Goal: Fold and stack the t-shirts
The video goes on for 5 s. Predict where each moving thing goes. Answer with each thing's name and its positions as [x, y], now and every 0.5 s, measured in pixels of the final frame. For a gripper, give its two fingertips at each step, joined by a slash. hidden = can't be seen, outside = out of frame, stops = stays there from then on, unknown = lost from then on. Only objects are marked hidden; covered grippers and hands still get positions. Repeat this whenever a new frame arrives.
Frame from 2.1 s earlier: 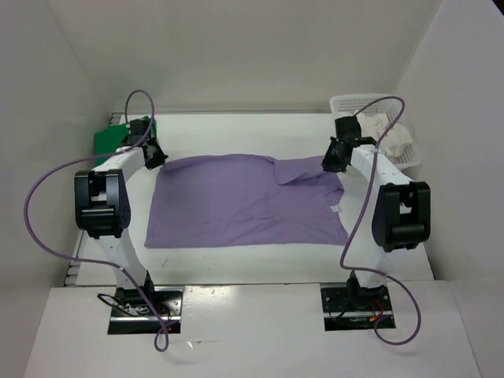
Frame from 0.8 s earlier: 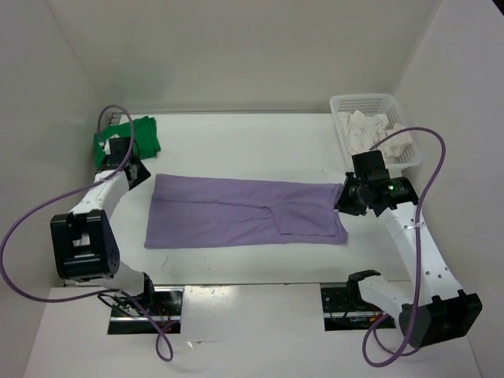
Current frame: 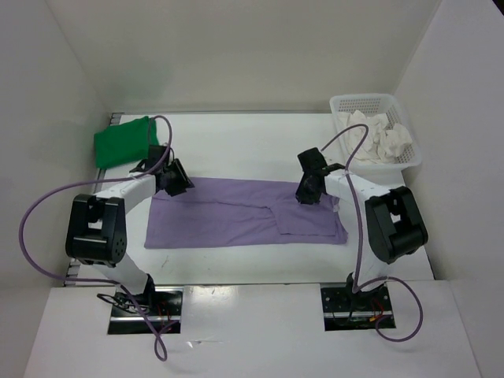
robot's left gripper: [185, 189]/[192, 185] [175, 195]/[181, 190] [148, 197]/[155, 189] [154, 198]/[156, 196] [153, 197]/[156, 193] [151, 189]/[151, 189] [151, 206]/[151, 206] [144, 205]/[153, 197] [148, 203]/[157, 195] [149, 202]/[157, 195] [148, 199]/[157, 191]
robot's right gripper: [301, 201]/[302, 201] [299, 187]/[302, 188] [299, 170]/[303, 172] [300, 190]/[306, 193] [298, 193]/[304, 196] [297, 196]/[303, 199] [287, 211]/[294, 212] [278, 228]/[285, 229] [281, 227]/[286, 227] [281, 223]/[282, 223] [277, 229]/[277, 229]

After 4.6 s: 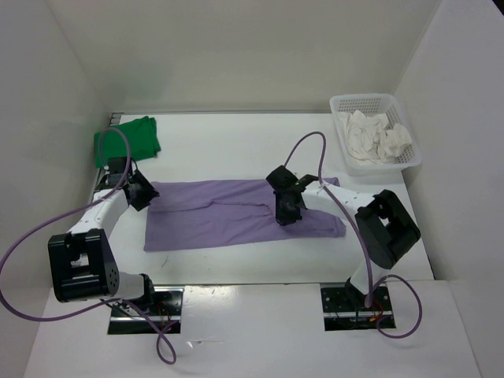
purple t-shirt: [243, 213] [243, 213] [243, 212] [243, 212] [234, 205] [224, 199] stops
robot's left gripper: [149, 202]/[157, 195] [148, 197]/[156, 189] [168, 194]/[176, 189] [236, 185]/[244, 183] [215, 183]/[222, 179] [202, 175]/[209, 171] [245, 175]/[249, 174] [245, 179]/[250, 178] [221, 179]/[226, 176] [216, 187]/[221, 184] [216, 188]/[222, 186]
robot's right gripper: [282, 224]/[282, 224] [274, 230]/[277, 230] [306, 202]/[306, 202] [321, 193]/[324, 194] [286, 177]/[289, 178] [277, 158]/[286, 161] [322, 177]/[323, 178] [314, 179]/[317, 181] [304, 180]/[307, 182] stops

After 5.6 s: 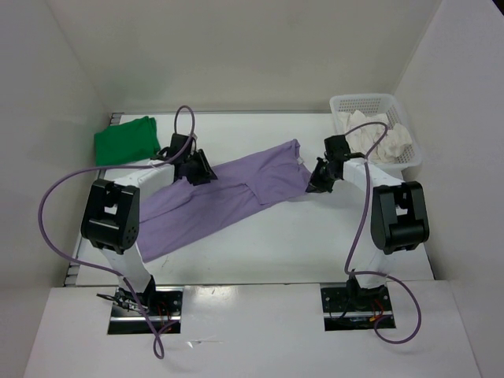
purple t-shirt: [223, 199] [223, 199] [220, 198] [213, 189] [206, 180] [206, 180] [212, 185] [230, 196] [239, 202] stops
robot's left gripper: [210, 180]/[216, 178] [203, 174]/[210, 171] [200, 170]/[207, 167] [197, 170]/[205, 167] [192, 167]/[193, 166] [178, 177]/[185, 174] [176, 178]/[185, 174] [200, 159]/[210, 156] [222, 147]/[233, 143] [231, 133]/[231, 133] [196, 155]/[212, 147]
robot's right gripper: [307, 191]/[307, 191] [306, 184]/[308, 185] [272, 184]/[272, 184] [245, 140]/[245, 140] [236, 153]/[237, 153] [209, 226]/[220, 228] [197, 221]/[197, 221] [258, 241]/[258, 241] [275, 231]/[282, 234] [274, 236]/[282, 240] [274, 236]/[283, 240]

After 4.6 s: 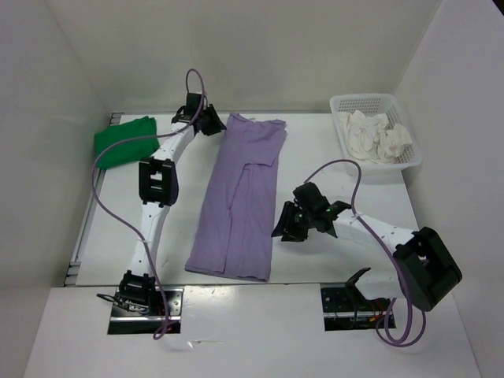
purple t-shirt: [239, 198] [239, 198] [239, 198] [239, 198] [240, 197] [242, 195] [245, 175] [247, 166] stops
robot's left gripper: [221, 131]/[226, 128] [195, 171]/[205, 165] [183, 237]/[192, 232] [186, 258]/[197, 253] [196, 260]/[200, 258] [200, 252]/[200, 252] [213, 185]/[213, 185] [220, 150]/[220, 150] [210, 157]/[217, 149] [216, 170]/[219, 167] [212, 190]/[215, 187]
robot's right gripper: [273, 235]/[281, 238] [274, 243]/[282, 247] [266, 259]/[275, 262] [264, 271]/[273, 273] [264, 274]/[269, 275] [267, 256]/[267, 256] [278, 207]/[278, 207] [287, 171]/[287, 171] [282, 168]/[282, 168] [279, 152]/[279, 152] [233, 173]/[233, 173]

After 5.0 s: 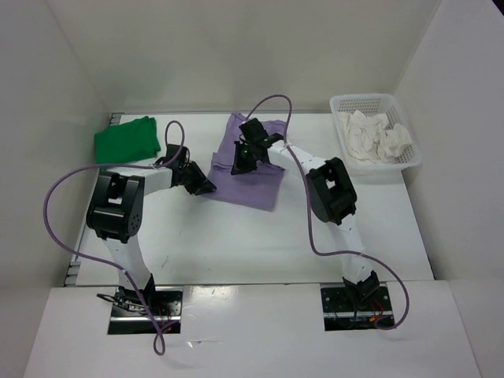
purple t-shirt: [247, 164] [246, 165] [245, 166] [243, 168] [243, 168] [243, 168] [240, 172] [240, 172] [240, 172] [242, 172] [245, 172]
robot's left gripper: [212, 190]/[215, 187] [211, 194]/[214, 191] [210, 197]/[213, 194] [208, 200]/[211, 197] [213, 194]/[217, 191] [228, 200]/[231, 197] [221, 204]/[225, 201] [189, 205]/[198, 197] [194, 207]/[200, 202] [200, 210]/[200, 210] [195, 208]/[195, 208]
robot's right gripper: [233, 173]/[233, 173] [232, 176]/[232, 176] [232, 170]/[232, 170] [256, 137]/[256, 137] [245, 185]/[245, 185] [243, 177]/[243, 177] [252, 132]/[252, 132] [262, 208]/[271, 210] [259, 218]/[263, 220] [263, 220]/[263, 220] [273, 218]/[273, 218]

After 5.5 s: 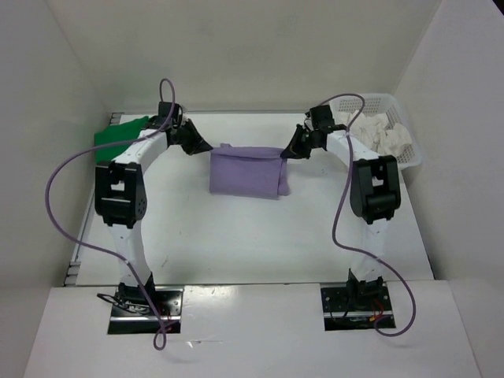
purple t-shirt: [249, 172] [249, 170] [249, 169] [250, 169] [254, 169] [253, 168] [201, 156] [149, 144] [131, 140] stops
robot's left gripper: [211, 149]/[211, 149] [202, 133]/[210, 124] [234, 180]/[243, 174] [215, 177]/[230, 166] [213, 173]/[226, 164] [247, 151]/[247, 151] [132, 119]/[138, 107] [114, 167]/[123, 146] [209, 185]/[227, 177] [234, 203]/[253, 200] [234, 210]/[252, 208]
robot's right gripper: [283, 156]/[283, 156] [282, 142]/[288, 146] [264, 154]/[264, 154] [261, 154]/[262, 155] [269, 145]/[275, 148] [290, 162]/[296, 166] [293, 175]/[299, 178] [295, 175]/[304, 180] [341, 127]/[348, 132] [360, 122]/[367, 137] [353, 121]/[356, 136]

